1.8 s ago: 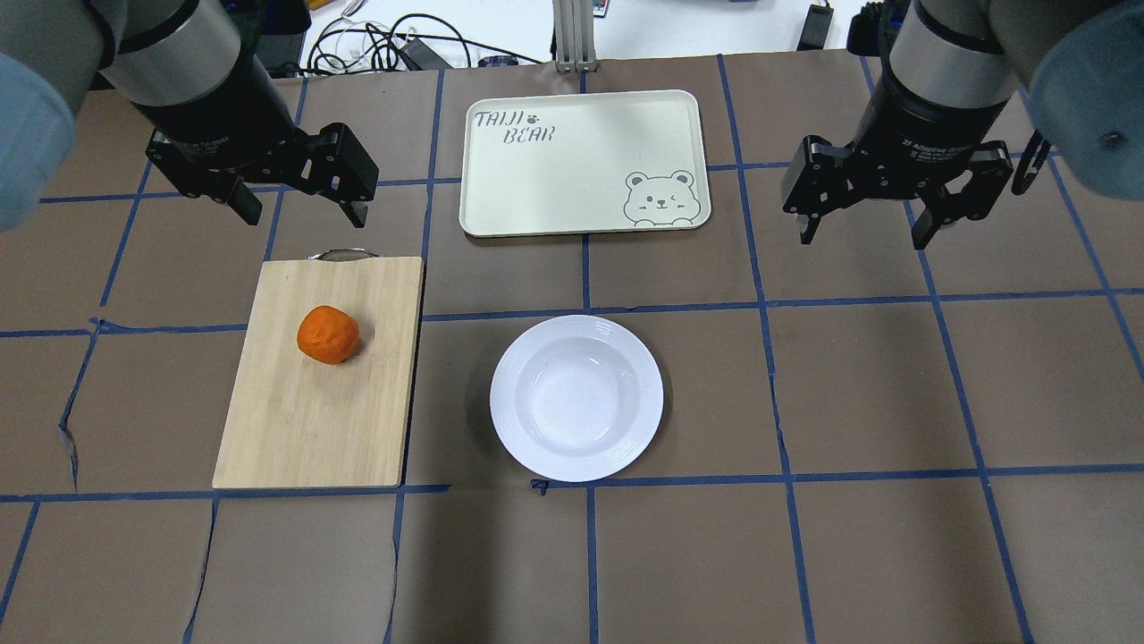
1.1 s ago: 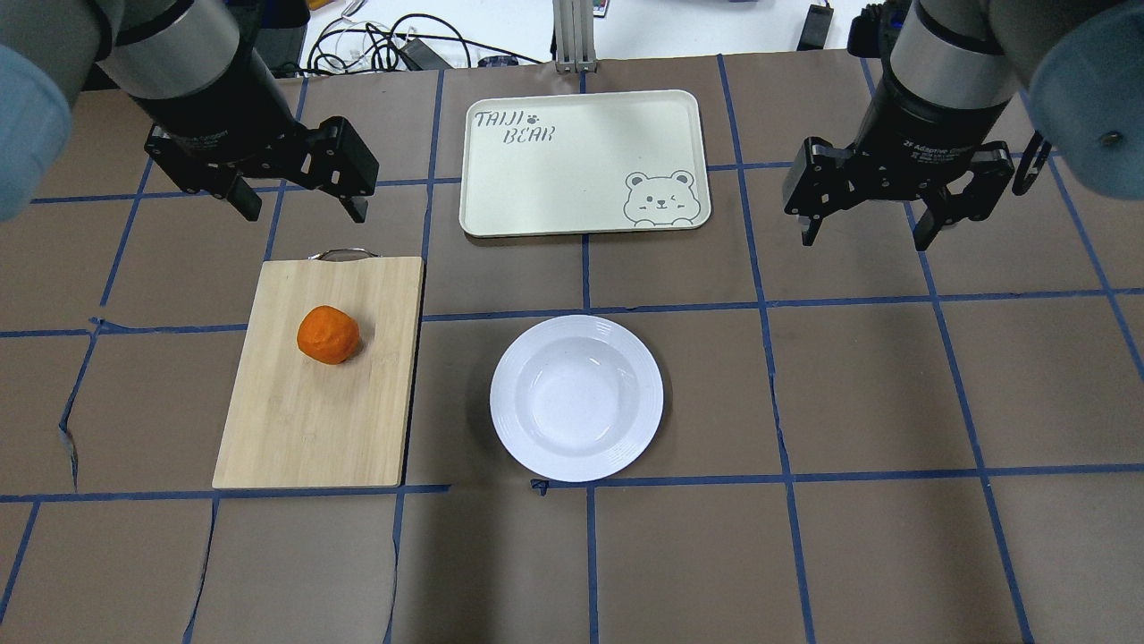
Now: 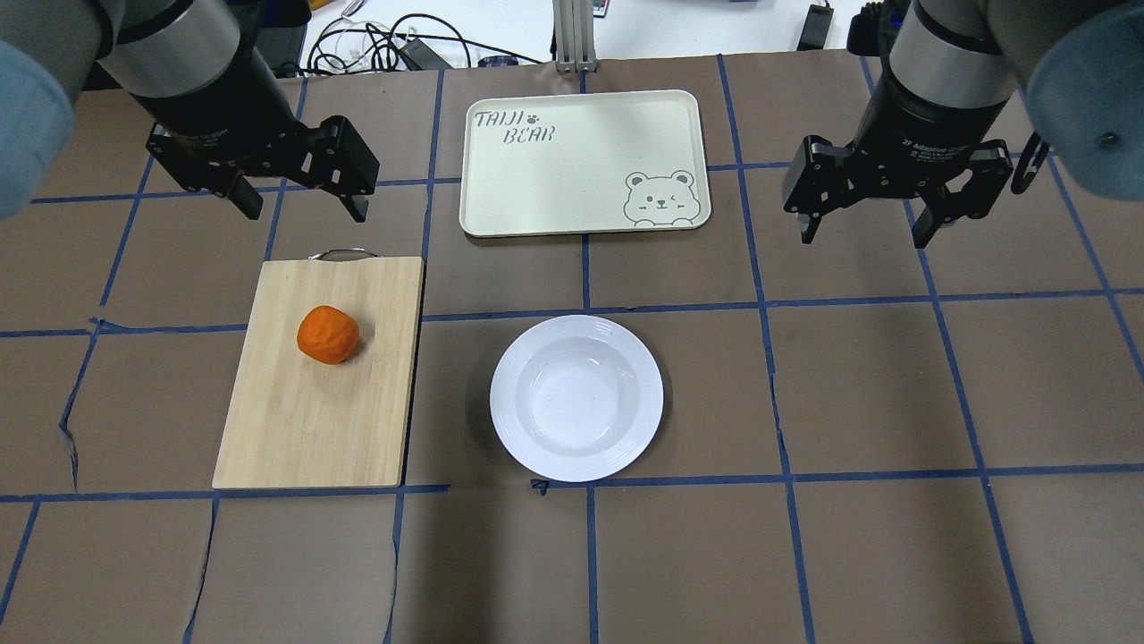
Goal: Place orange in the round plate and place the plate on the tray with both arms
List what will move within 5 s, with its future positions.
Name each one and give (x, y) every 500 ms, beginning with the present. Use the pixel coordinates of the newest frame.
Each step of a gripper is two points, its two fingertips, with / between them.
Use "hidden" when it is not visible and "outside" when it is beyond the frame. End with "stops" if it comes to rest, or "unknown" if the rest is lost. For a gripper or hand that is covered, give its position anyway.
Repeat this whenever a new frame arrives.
orange: (329, 334) (329, 334) (329, 334) (329, 334) (328, 336) (325, 338) (332, 326) (400, 300) (520, 341) (578, 393) (582, 412)
robot's left gripper: (263, 212)/(359, 213) (261, 209)/(357, 209) (293, 223)/(375, 221) (296, 268)/(366, 253) (293, 328)/(353, 299) (293, 348)/(351, 321) (311, 344)/(359, 321) (365, 305)/(411, 278) (510, 341)/(556, 310) (551, 415)/(598, 388) (550, 400)/(607, 368)
robot's right gripper: (810, 236)/(911, 241) (811, 237)/(913, 242) (811, 238)/(913, 243) (811, 239)/(912, 245) (809, 239)/(910, 245) (809, 240)/(910, 245) (810, 239)/(912, 245) (811, 239)/(912, 244) (809, 234)/(910, 240) (810, 232)/(911, 238) (834, 238)/(934, 245)

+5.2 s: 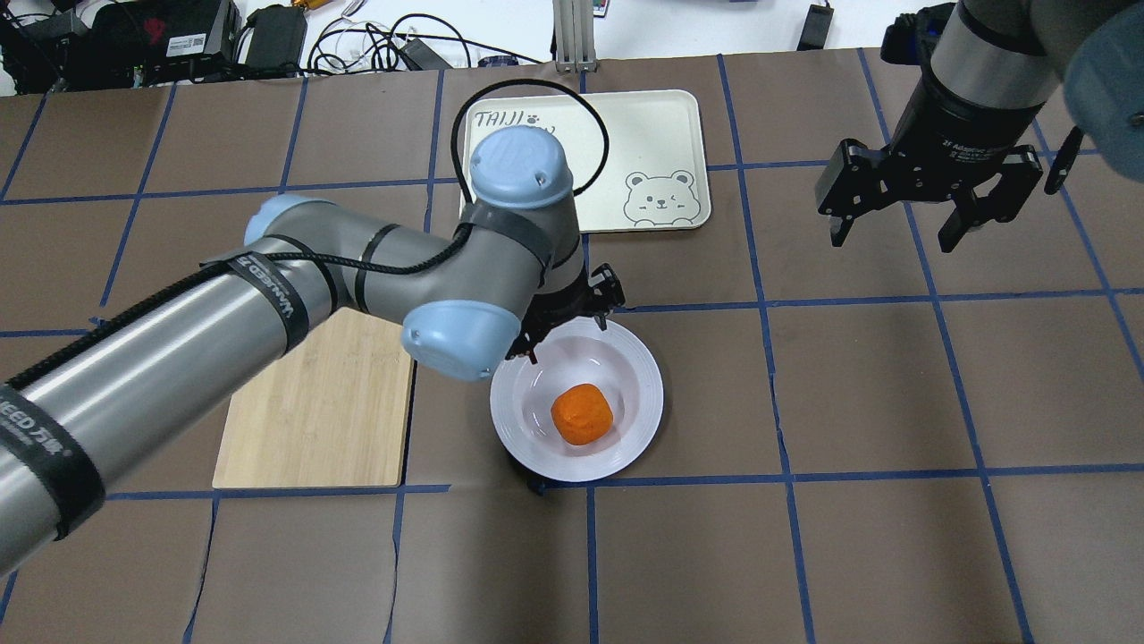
orange: (581, 413) (581, 413) (581, 413) (581, 413) (581, 413) (581, 413) (581, 413) (581, 413) (576, 399) (555, 390) (550, 365)
white round plate: (576, 397) (576, 397) (576, 397) (576, 397) (576, 397) (576, 397) (576, 397) (576, 397) (577, 392) (577, 386) (583, 359)
robot's left gripper: (536, 358)/(599, 327) (399, 248)/(481, 229) (289, 196)/(377, 191) (283, 173)/(371, 169) stops
robot's right gripper: (839, 240)/(937, 246) (796, 246)/(878, 253) (736, 284)/(801, 291) (688, 330)/(741, 338) (657, 347)/(706, 355) (623, 368)/(669, 373) (619, 378)/(662, 383) (622, 375)/(657, 378) (632, 376)/(641, 376) (632, 368)/(637, 368) (628, 339)/(631, 340)

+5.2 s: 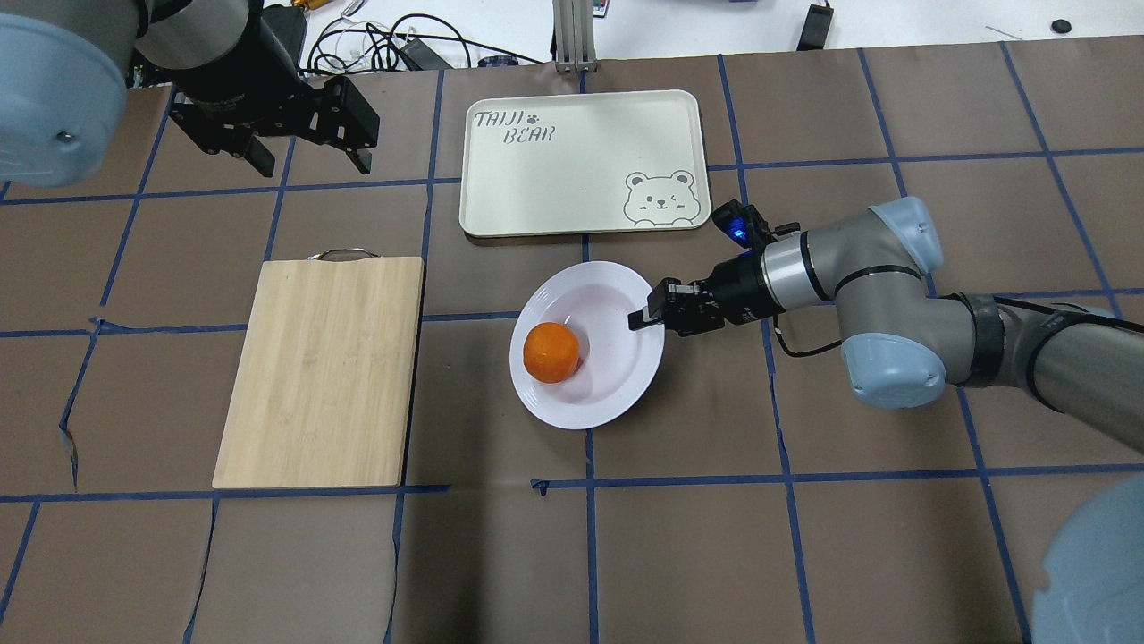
orange: (551, 352) (551, 321) (556, 271) (566, 195) (567, 172) (570, 160) (573, 160) (571, 166) stops
white round plate: (586, 345) (589, 314) (595, 266) (603, 193) (603, 171) (603, 161) (604, 162) (602, 167) stops
robot's right gripper: (631, 323)/(635, 325) (630, 307)/(633, 309) (646, 249)/(648, 252) (653, 177)/(656, 180) (650, 155)/(652, 159) (650, 149)/(652, 152) (650, 151)/(652, 154) (648, 155)/(649, 158) (648, 150)/(654, 161) (665, 122)/(694, 146) (709, 96)/(757, 123)

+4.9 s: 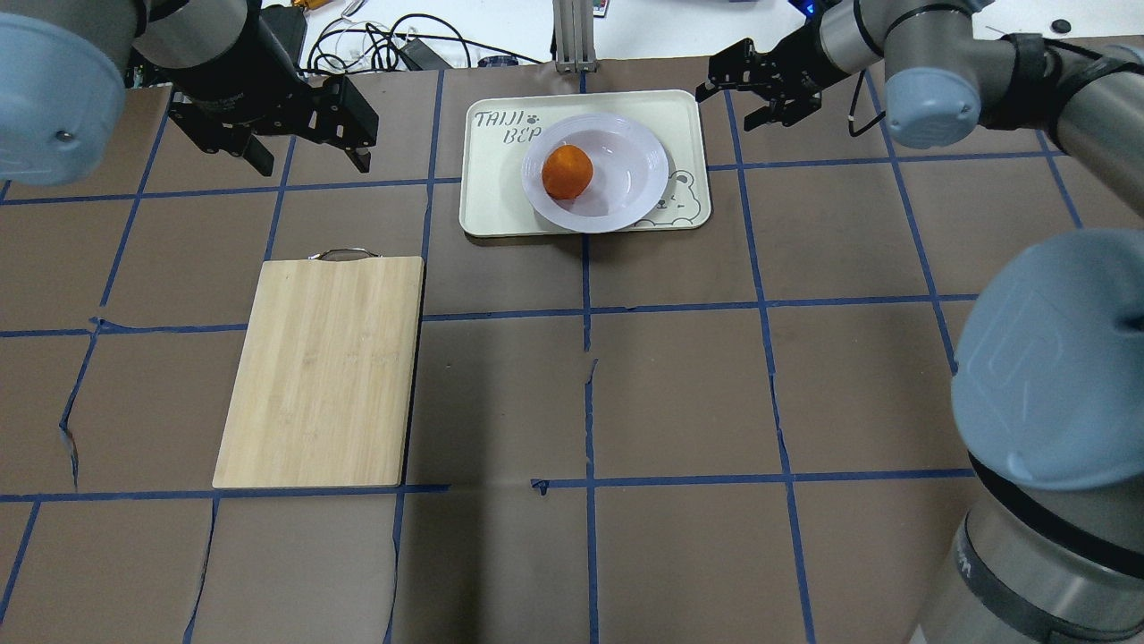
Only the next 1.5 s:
robot's right gripper: (700, 97)/(745, 124) (743, 137)/(812, 152) (779, 193)/(865, 205) (783, 213)/(877, 223)

